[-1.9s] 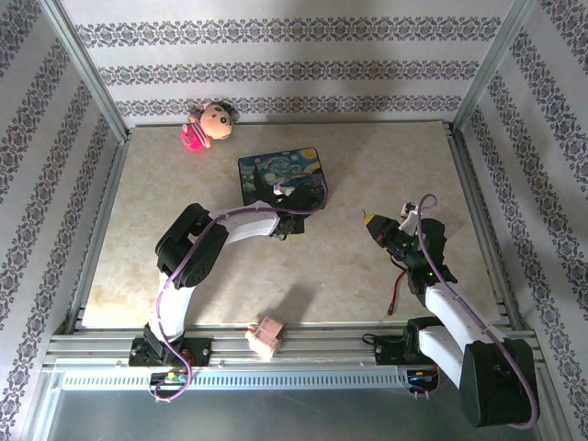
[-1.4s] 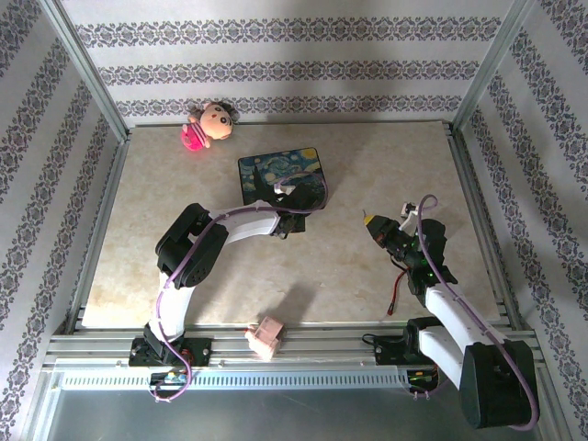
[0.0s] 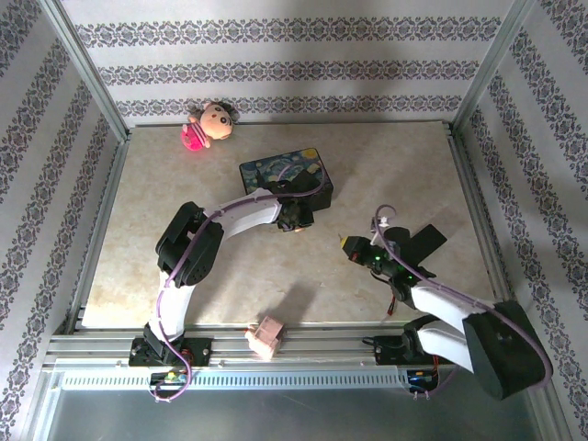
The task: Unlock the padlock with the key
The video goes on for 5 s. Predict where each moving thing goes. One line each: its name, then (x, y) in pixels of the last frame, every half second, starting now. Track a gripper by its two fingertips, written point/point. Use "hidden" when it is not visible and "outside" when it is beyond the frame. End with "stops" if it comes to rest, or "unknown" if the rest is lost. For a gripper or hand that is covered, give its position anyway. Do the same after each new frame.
small brass padlock: (298, 227) (303, 229) (306, 227) (308, 225) (311, 222) stops
small key: (341, 238) (320, 241) (311, 244) (312, 241) (315, 239) (317, 236) (318, 235) (318, 233) stops
robot's left gripper: (295, 224)/(303, 223) (299, 229)/(306, 226) (303, 227)/(311, 224) (306, 226)/(313, 223) (308, 223)/(315, 220) stops
robot's right gripper: (342, 241)/(342, 241) (321, 246)/(321, 246) (312, 245)/(312, 245) (316, 242)/(316, 242) (318, 239)/(318, 239) (319, 237)/(319, 237) (319, 235)/(319, 235) stops

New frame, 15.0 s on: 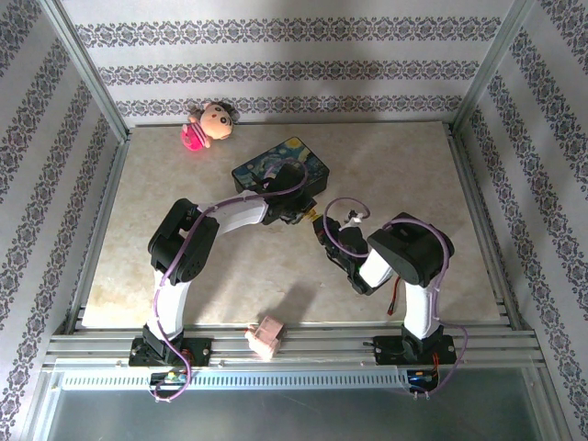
robot's left gripper: (307, 214)/(313, 209) (307, 214)/(312, 209) (309, 215)/(314, 210) (309, 215)/(314, 210) (310, 216)/(315, 210) (309, 215)/(314, 210) (310, 228)/(328, 210) (302, 236)/(323, 216) (299, 218)/(319, 201) (293, 208)/(311, 195) (296, 206)/(310, 195)
robot's right gripper: (316, 217)/(316, 217) (313, 215)/(315, 218) (326, 227)/(331, 235) (323, 224)/(327, 229) (316, 222)/(318, 224) (314, 221)/(314, 221) (313, 220)/(313, 220) (312, 219)/(312, 219) (310, 214)/(310, 214) (307, 210)/(307, 210) (306, 209)/(306, 209)

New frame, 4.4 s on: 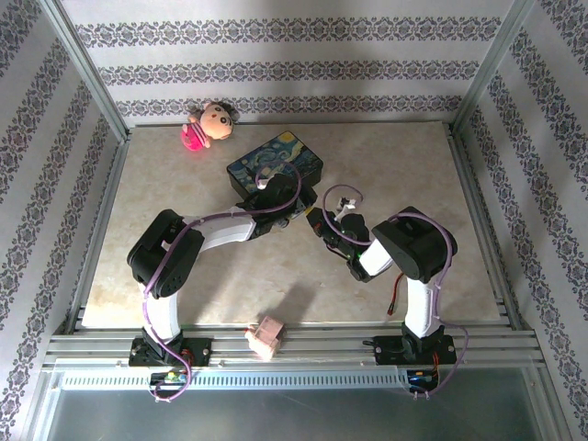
Starry Night tin box: (275, 174) (274, 173) (273, 172) (275, 172) (278, 174) (280, 177) (283, 179) (285, 181) stops
robot's left gripper: (294, 209)/(311, 196) (295, 206)/(311, 194) (299, 204)/(306, 199) (301, 202)/(305, 200) (304, 210)/(306, 209) (306, 212)/(307, 211) (308, 213)/(309, 212) (310, 215)/(311, 214) stops
robot's right gripper: (308, 210)/(308, 210) (306, 209)/(306, 209) (305, 209)/(305, 209) (306, 209)/(306, 209) (316, 220)/(321, 226) (321, 221)/(326, 222) (333, 232)/(340, 232) (323, 230)/(329, 228) (317, 227)/(323, 224) (315, 224)/(321, 221) (316, 223)/(320, 220)

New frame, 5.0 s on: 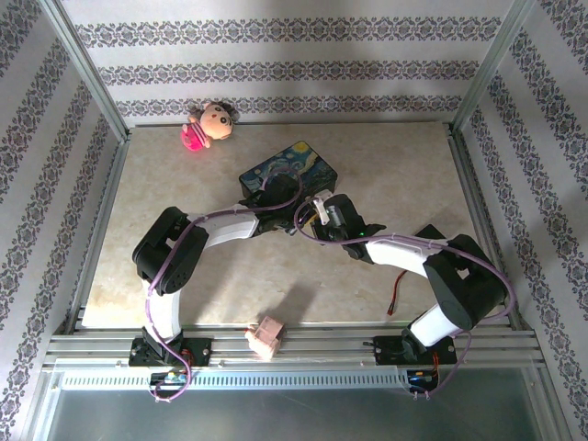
robot's left gripper: (313, 217)/(314, 216) (312, 215)/(312, 215) (312, 215)/(313, 214) (314, 215)/(314, 214) (313, 217)/(314, 216) (311, 224)/(318, 216) (301, 233)/(321, 212) (287, 211)/(310, 194) (247, 185)/(278, 177) (234, 200)/(265, 197) (227, 198)/(258, 194)
robot's right gripper: (316, 223)/(320, 220) (317, 219)/(317, 219) (318, 218)/(318, 218) (320, 218)/(320, 218) (320, 220)/(320, 220) (328, 217)/(328, 217) (325, 216)/(326, 219) (329, 213)/(335, 218) (331, 211)/(340, 214) (316, 213)/(333, 213) (299, 221)/(317, 217)

